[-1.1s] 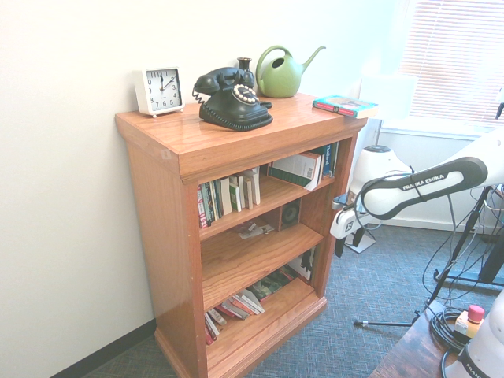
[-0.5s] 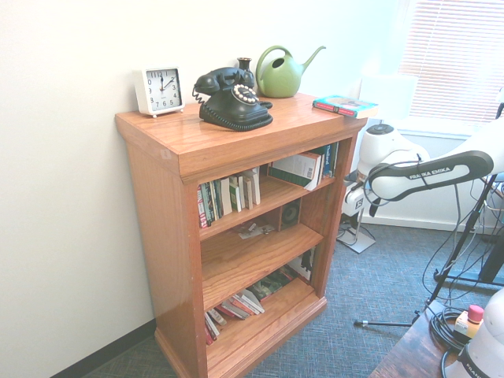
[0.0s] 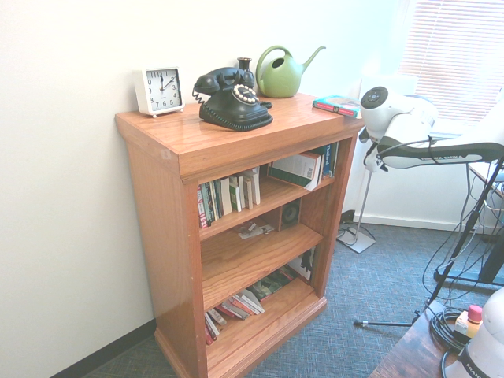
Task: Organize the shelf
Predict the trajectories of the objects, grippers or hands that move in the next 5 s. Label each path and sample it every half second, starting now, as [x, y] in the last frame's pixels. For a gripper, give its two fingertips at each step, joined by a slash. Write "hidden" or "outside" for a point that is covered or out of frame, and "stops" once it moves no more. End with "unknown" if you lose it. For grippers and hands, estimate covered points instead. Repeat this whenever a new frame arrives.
teal and red book: [345, 106] [345, 106] hidden hidden hidden hidden hidden [345, 106] [345, 106] [348, 104] [362, 96]
robot gripper: [360, 173]/[378, 161] [367, 135]/[374, 113] [362, 123]/[364, 98] [356, 118]/[358, 94] [352, 116]/[354, 92] [351, 116]/[354, 93] [349, 117]/[352, 94] [348, 117]/[350, 95] [346, 115]/[348, 100] [349, 108]/[351, 101] [362, 100]/[366, 94]

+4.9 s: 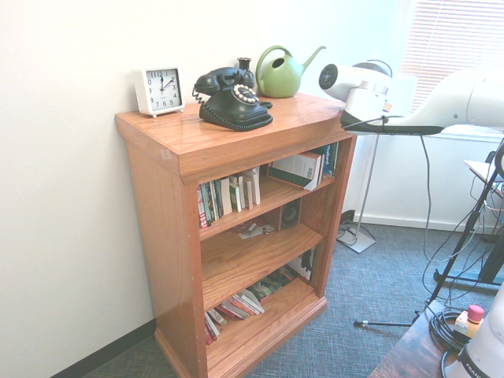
teal and red book: [361, 93] [367, 107] [356, 166] [335, 187] [314, 191] [298, 197] [290, 194] [285, 189] [281, 183] [278, 180] [276, 180]
robot gripper: [361, 97]/[365, 91] [365, 111]/[371, 108] [358, 172]/[363, 169] [338, 195]/[343, 192] [319, 202]/[324, 198] [304, 209]/[310, 206] [294, 208]/[300, 204] [288, 203]/[293, 199] [283, 196]/[289, 193] [278, 191]/[284, 188] [276, 190]/[283, 186]

